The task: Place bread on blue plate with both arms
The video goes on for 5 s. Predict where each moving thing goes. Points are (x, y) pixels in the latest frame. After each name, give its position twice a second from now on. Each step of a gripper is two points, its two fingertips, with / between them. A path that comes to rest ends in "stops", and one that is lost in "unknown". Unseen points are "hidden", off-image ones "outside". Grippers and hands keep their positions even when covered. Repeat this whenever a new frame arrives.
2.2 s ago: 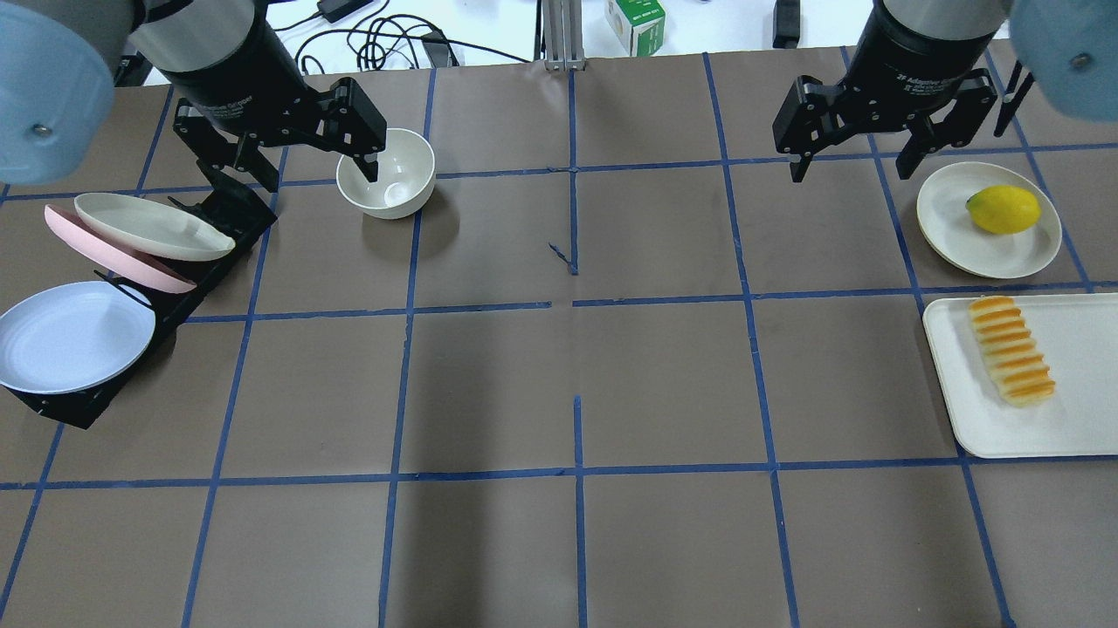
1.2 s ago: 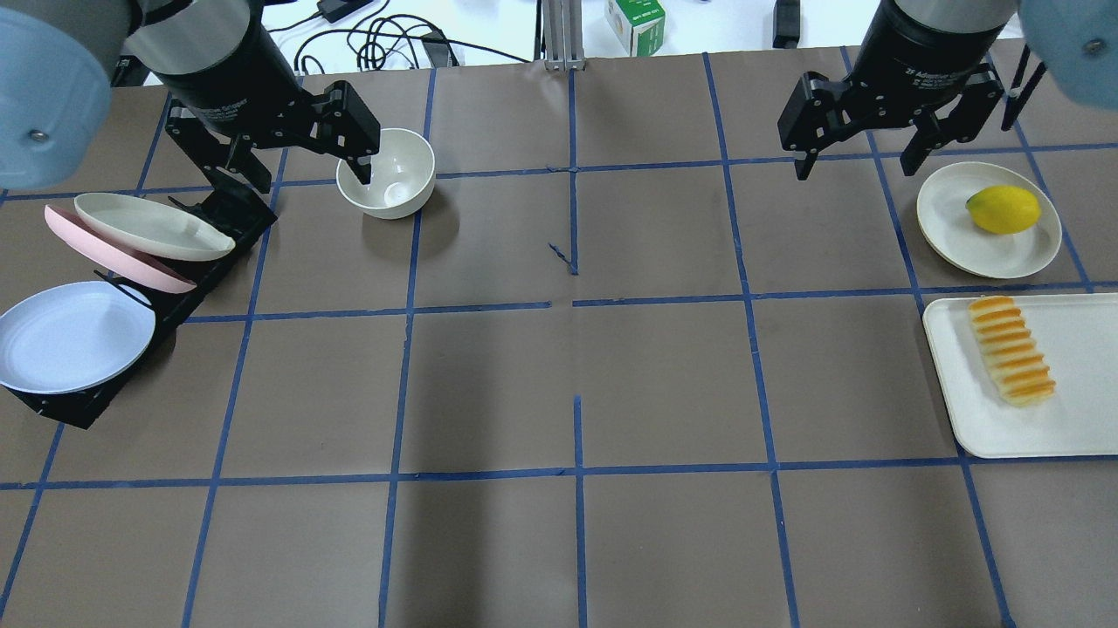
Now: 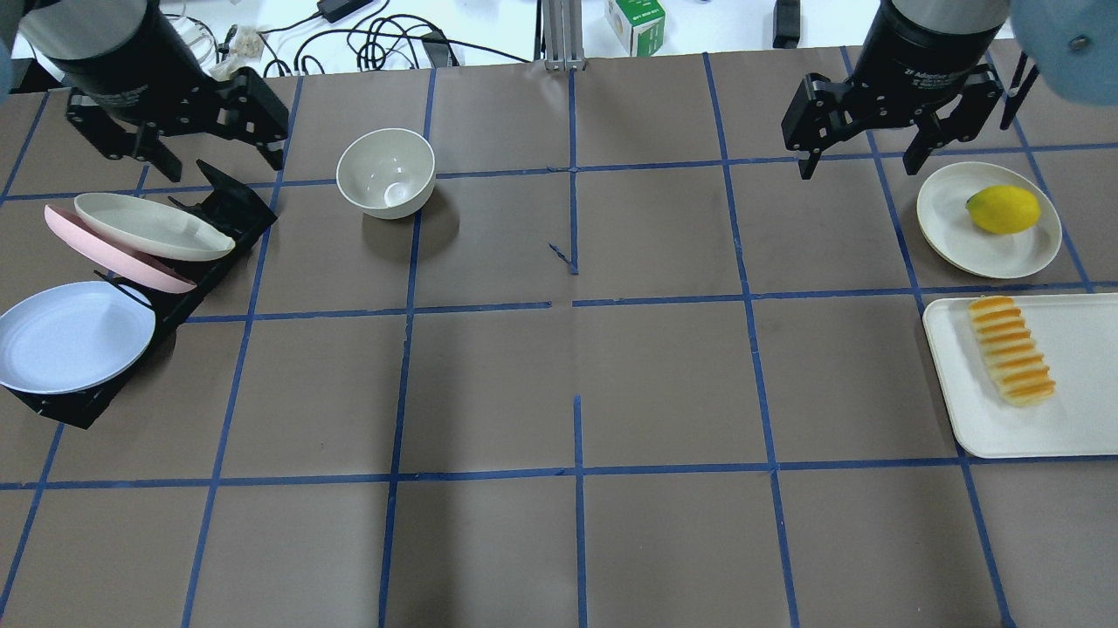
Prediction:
blue plate: (73, 337) (73, 337) (73, 337) (73, 337) (74, 337) (78, 339) (65, 341) (25, 341) (57, 318) (250, 287) (484, 255)
ridged golden bread: (1011, 349) (1011, 349) (1011, 349) (1011, 349) (1011, 349) (1011, 349) (1011, 349) (1011, 349) (1013, 347) (1025, 321) (1039, 289)
robot's left gripper: (181, 174)/(274, 163) outside/(55, 184) outside outside/(6, 305) outside/(34, 330) outside/(15, 352) outside outside outside (170, 254)/(170, 254) (425, 252)/(425, 252)
robot's right gripper: (807, 173)/(903, 170) (879, 207)/(973, 207) (961, 266)/(1041, 260) (988, 317)/(1058, 307) (986, 326)/(1053, 319) (981, 332)/(1047, 326) (980, 334)/(1045, 328) (972, 342)/(1034, 337) (984, 348)/(1018, 345) (1017, 321)/(1031, 320) (1023, 284)/(1037, 282)

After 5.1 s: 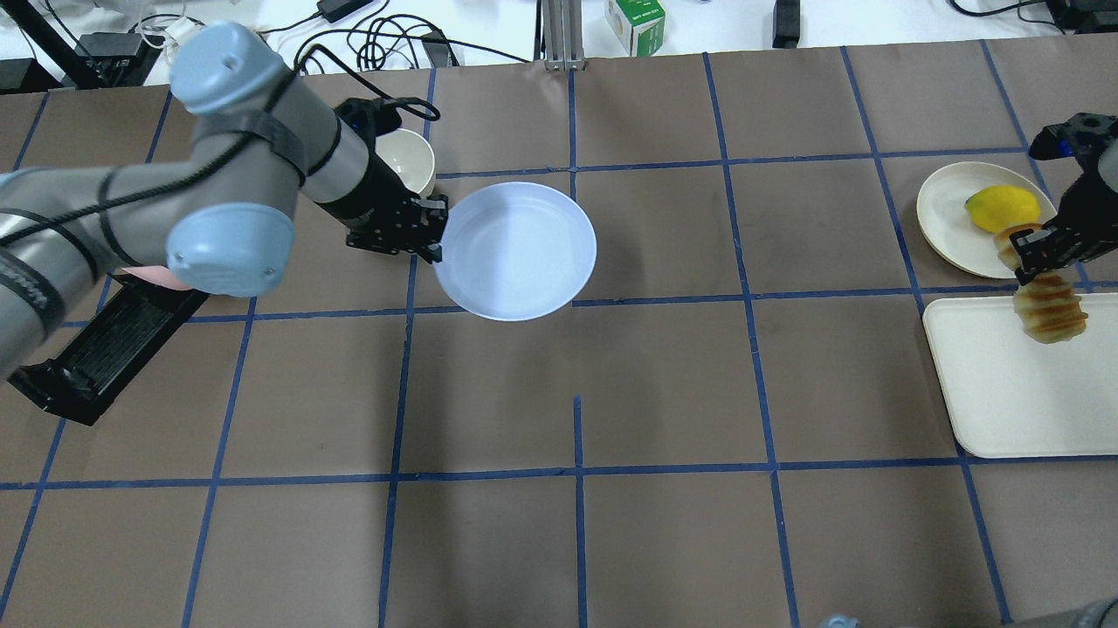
blue plate: (514, 251) (539, 269) (565, 287) (583, 300) stops
ridged golden bread: (1041, 284) (968, 270) (894, 255) (802, 247) (668, 262) (592, 301) (580, 306) stops
robot's left gripper: (442, 257)/(442, 257) (515, 288)/(515, 288) (497, 285)/(523, 283) (453, 222)/(520, 214) (338, 225)/(424, 219) (300, 215)/(390, 208) (294, 193)/(383, 189) (287, 185)/(375, 185) stops
robot's right gripper: (1021, 279)/(1034, 277) (995, 250)/(1005, 249) (900, 232)/(910, 232) (791, 237)/(800, 238) (646, 245)/(656, 247) (589, 290)/(598, 291) (570, 276)/(621, 284) (627, 209)/(697, 217) (719, 147)/(806, 147) (753, 159)/(844, 156) (759, 153)/(850, 151)

